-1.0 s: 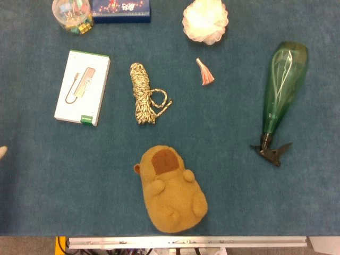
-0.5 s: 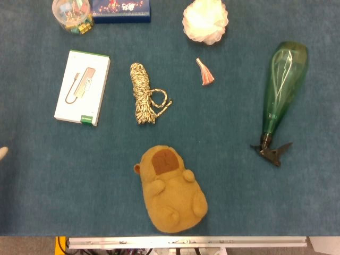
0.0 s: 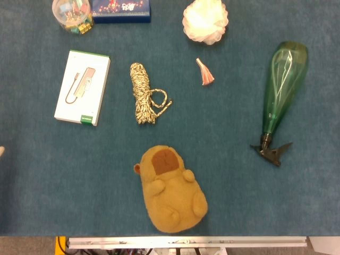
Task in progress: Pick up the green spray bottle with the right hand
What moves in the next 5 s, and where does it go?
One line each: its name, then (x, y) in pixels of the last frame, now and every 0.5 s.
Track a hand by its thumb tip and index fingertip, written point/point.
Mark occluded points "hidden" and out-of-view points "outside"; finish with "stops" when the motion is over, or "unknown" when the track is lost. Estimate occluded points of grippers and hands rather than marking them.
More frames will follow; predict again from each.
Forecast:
green spray bottle: (282, 96) (282, 96) (282, 96) (282, 96) (282, 96) (281, 96) (281, 95) (281, 96) (283, 92) (287, 89) (282, 96)
right robot hand: outside (334, 119)/(303, 83) (326, 116)/(293, 83) (310, 113)/(274, 83) (299, 110)/(261, 84) (292, 108)/(257, 86) (288, 109)/(256, 92) (287, 111)/(256, 95) (286, 111)/(259, 89) (285, 109)/(271, 80) (279, 113)/(275, 78)

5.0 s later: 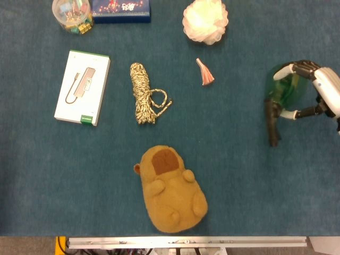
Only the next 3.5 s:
green spray bottle: (282, 96) (290, 94) (298, 90) (299, 86) (298, 90) stops
right robot hand: (279, 113)/(275, 78) (287, 109)/(288, 74) (294, 101)/(296, 70) (296, 98)/(298, 67) (294, 103)/(295, 70) (294, 109)/(297, 62) (304, 110)/(312, 52) outside

